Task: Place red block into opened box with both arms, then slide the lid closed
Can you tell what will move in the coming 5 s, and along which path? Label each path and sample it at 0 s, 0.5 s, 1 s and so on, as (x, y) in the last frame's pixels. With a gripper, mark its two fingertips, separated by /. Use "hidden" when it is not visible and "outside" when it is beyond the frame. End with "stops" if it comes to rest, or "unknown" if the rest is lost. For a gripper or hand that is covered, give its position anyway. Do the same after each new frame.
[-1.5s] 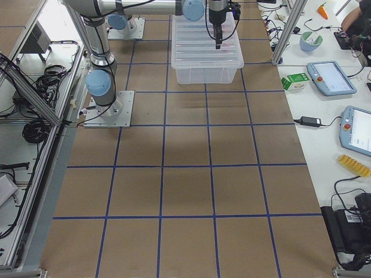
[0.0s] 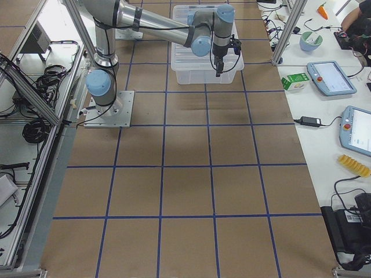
clear plastic box lid: (205, 37) (205, 39) (206, 42) (207, 49) (208, 57) stops
robot's left gripper: outside outside outside outside/(204, 3) (202, 6)/(203, 11) (201, 7)/(202, 12) (200, 10)/(201, 15) (199, 13)/(200, 16) outside/(206, 0) outside (205, 12)/(205, 15)
robot's right gripper: (216, 65)/(218, 76) (216, 67)/(218, 79) (218, 75)/(221, 86) (219, 85)/(223, 98) (220, 94)/(225, 107) (221, 95)/(226, 108) (223, 90)/(228, 104) (217, 74)/(222, 87) (208, 49)/(211, 61) (207, 32)/(208, 43) (208, 31)/(210, 42)

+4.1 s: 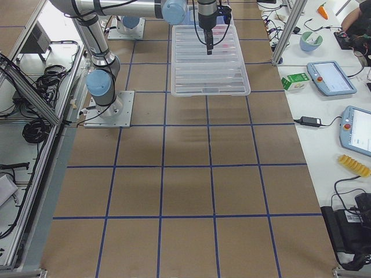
robot's left gripper: outside outside (204, 16)/(204, 19) (198, 28)/(199, 30) (198, 26)/(200, 32) (205, 10)/(207, 17) outside outside stops
robot's right gripper: (208, 43)/(210, 55) (208, 31)/(209, 42) (208, 31)/(210, 42) (208, 31)/(209, 42) (208, 31)/(209, 42) (211, 35)/(213, 46) (215, 52)/(218, 65) (216, 79)/(220, 93) (215, 99)/(219, 114) (213, 100)/(215, 116) (212, 98)/(214, 113)

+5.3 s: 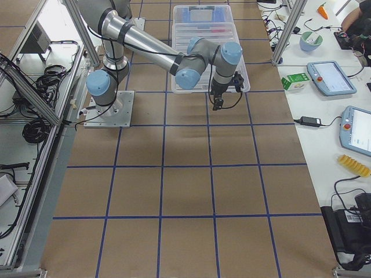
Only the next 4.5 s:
clear plastic box lid: (208, 56) (208, 49) (207, 42) (207, 39) (206, 36) stops
robot's right gripper: (212, 95)/(215, 110) (213, 86)/(216, 100) (213, 77)/(215, 90) (211, 70)/(213, 82) (213, 66)/(215, 79) (211, 48)/(215, 60) (205, 31)/(207, 42) stops

